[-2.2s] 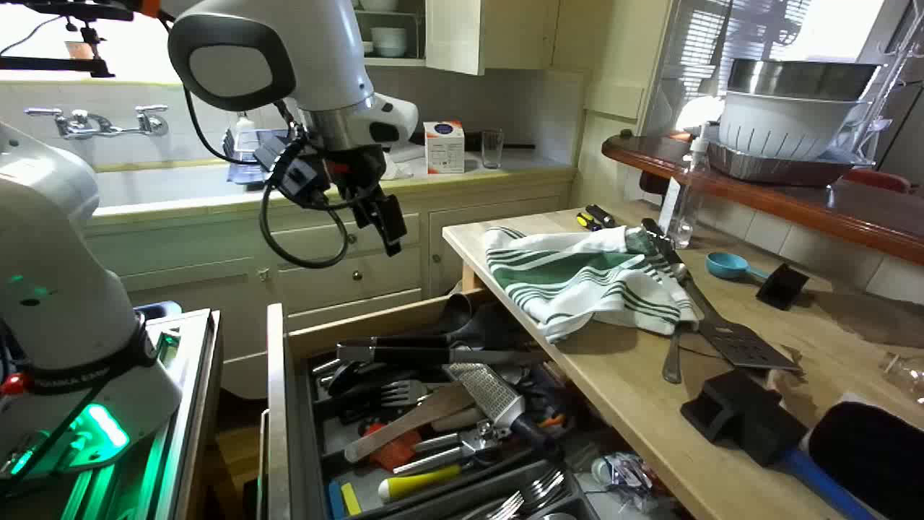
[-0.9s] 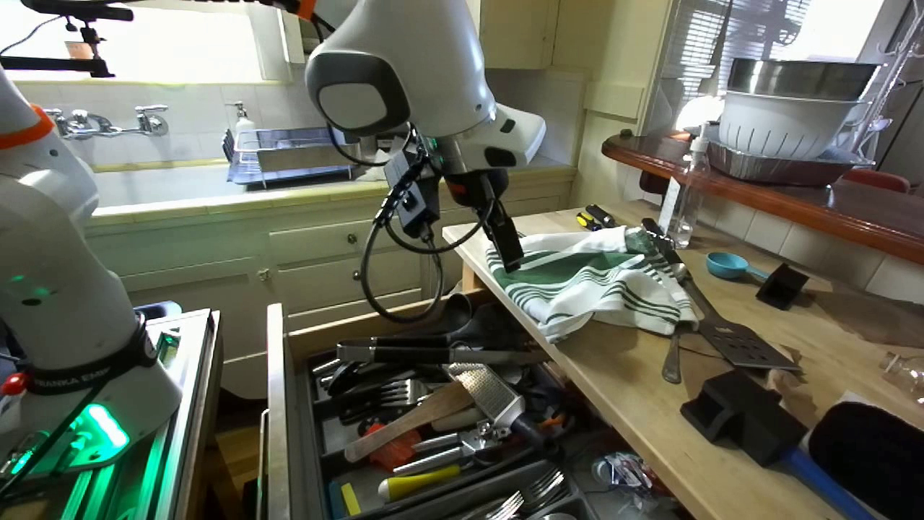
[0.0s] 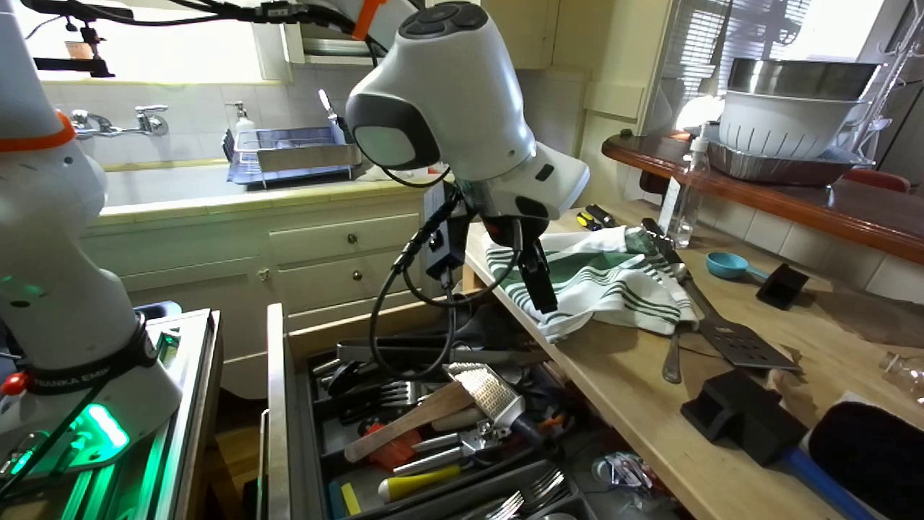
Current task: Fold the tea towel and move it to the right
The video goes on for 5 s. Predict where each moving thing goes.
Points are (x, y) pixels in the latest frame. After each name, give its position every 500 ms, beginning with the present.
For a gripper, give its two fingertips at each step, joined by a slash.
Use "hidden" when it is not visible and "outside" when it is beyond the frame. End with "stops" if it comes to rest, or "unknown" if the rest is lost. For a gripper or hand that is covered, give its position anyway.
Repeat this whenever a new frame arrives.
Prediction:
green and white striped tea towel: (586, 280) (586, 280) (587, 280) (591, 277) (601, 273) (602, 270) (587, 267) (571, 265) (552, 261) (537, 259) (534, 258)
gripper: (548, 309)/(533, 264) (564, 346)/(546, 300) (566, 340)/(556, 318) (567, 323)/(565, 319) (619, 267)/(615, 264) (634, 243)/(628, 243) (562, 255)/(558, 255) (516, 245)/(513, 245) (482, 252)/(478, 252) (482, 252)/(474, 253) (510, 213)/(480, 212)

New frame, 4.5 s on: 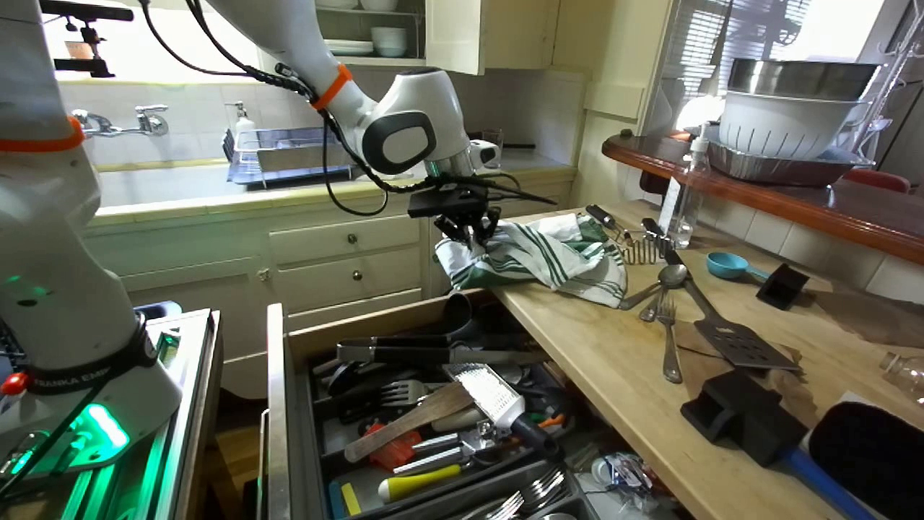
green and white striped tea towel: (536, 259) (534, 258) (533, 257) (533, 257) (533, 257) (533, 257) (533, 257) (533, 257) (532, 256) (526, 253) (515, 247)
gripper: (483, 252)/(473, 253) (513, 208)/(482, 207) (568, 188)/(529, 178) (586, 246)/(559, 213) (589, 261)/(566, 223) (586, 287)/(566, 247) (594, 297)/(574, 256) (600, 307)/(581, 267) (598, 291)/(591, 274) (592, 278)/(591, 274) (583, 214)/(581, 211)

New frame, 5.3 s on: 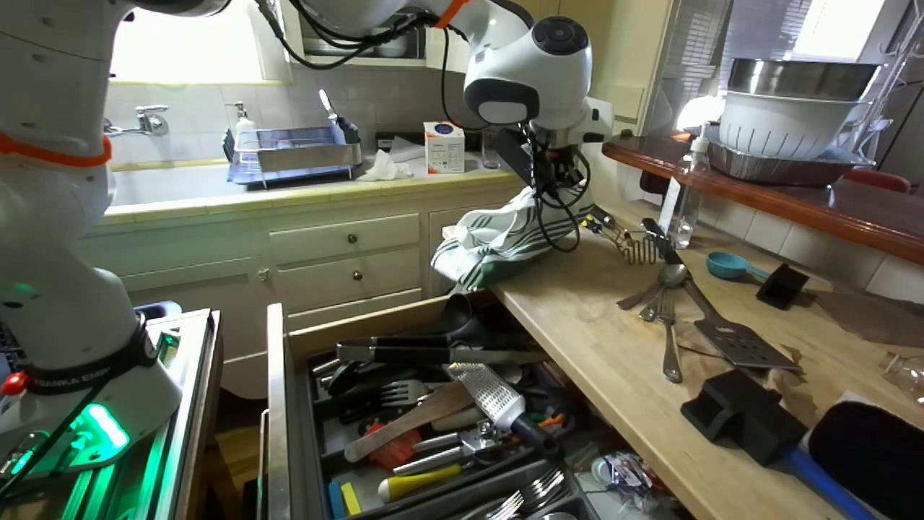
green and white striped tea towel: (505, 241) (496, 248) (494, 248) (492, 247) (492, 246) (492, 246) (492, 246) (493, 246) (495, 247) (506, 251) (547, 261)
gripper: (555, 188)/(553, 185) (530, 217)/(527, 215) (515, 221)/(511, 217) (538, 217)/(513, 207) (564, 173)/(525, 165) (555, 220)/(518, 208) (549, 216)/(512, 203) (516, 223)/(482, 208) (511, 251)/(475, 238) (530, 255)/(492, 248) (578, 262)/(539, 256)

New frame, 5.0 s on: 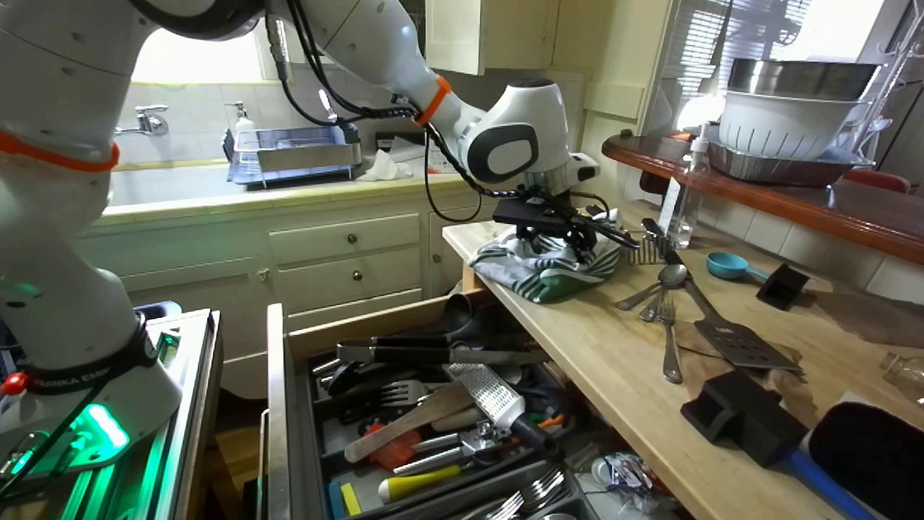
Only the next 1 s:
gripper: (578, 262)/(539, 256) (605, 266)/(565, 258) (579, 195)/(539, 194)

